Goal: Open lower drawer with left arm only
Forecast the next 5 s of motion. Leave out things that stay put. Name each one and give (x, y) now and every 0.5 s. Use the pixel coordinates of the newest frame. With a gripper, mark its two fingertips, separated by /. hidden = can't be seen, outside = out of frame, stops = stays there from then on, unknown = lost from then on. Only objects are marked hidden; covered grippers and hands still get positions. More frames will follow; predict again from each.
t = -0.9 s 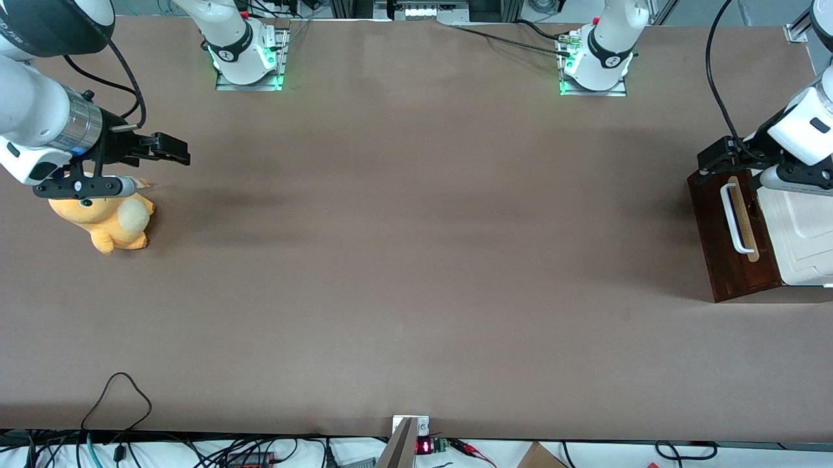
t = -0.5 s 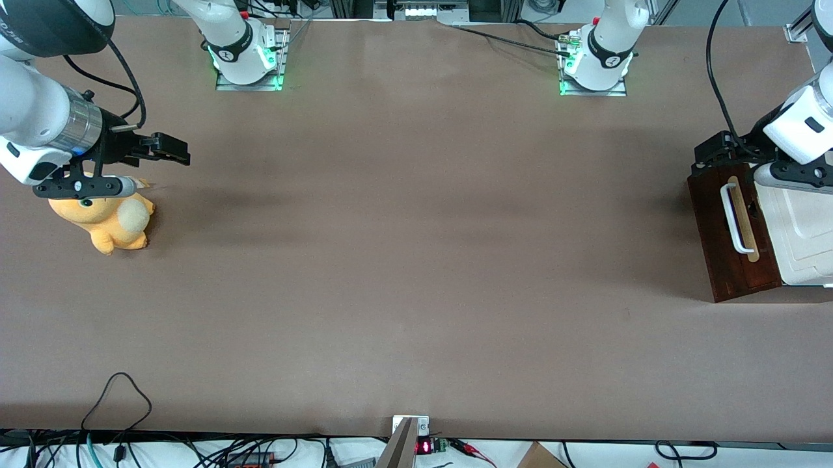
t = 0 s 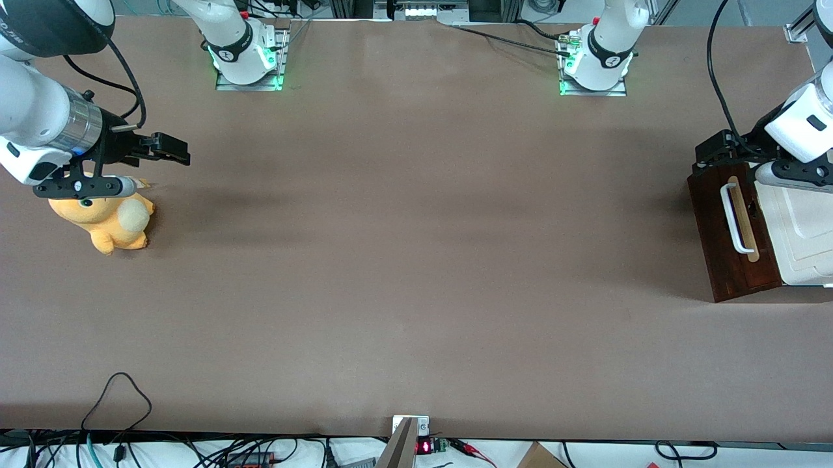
gripper: (695, 171)/(745, 177) (681, 189)/(728, 195) (690, 208)/(739, 211) (686, 215)/(732, 213) (685, 216)/(725, 216) (708, 214)/(747, 214) (711, 215)/(748, 214) (715, 210)/(746, 205) (717, 208)/(747, 203) (725, 208)/(743, 205) (728, 208)/(739, 206)

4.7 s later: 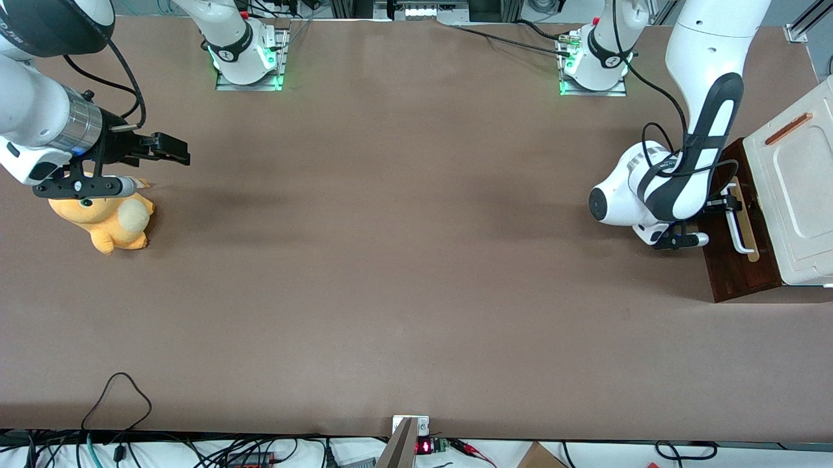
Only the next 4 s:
wooden drawer with white handle: (778, 220) (776, 220) (775, 221) (769, 221) (751, 223) (734, 224) (725, 224) stops
gripper: (727, 208)/(742, 205) (729, 209)/(736, 207) (728, 209)/(736, 207) (718, 211)/(726, 210) (696, 214)/(704, 212) (677, 216)/(685, 214) (654, 225)/(667, 223) (637, 219)/(677, 213) (658, 193)/(712, 191)

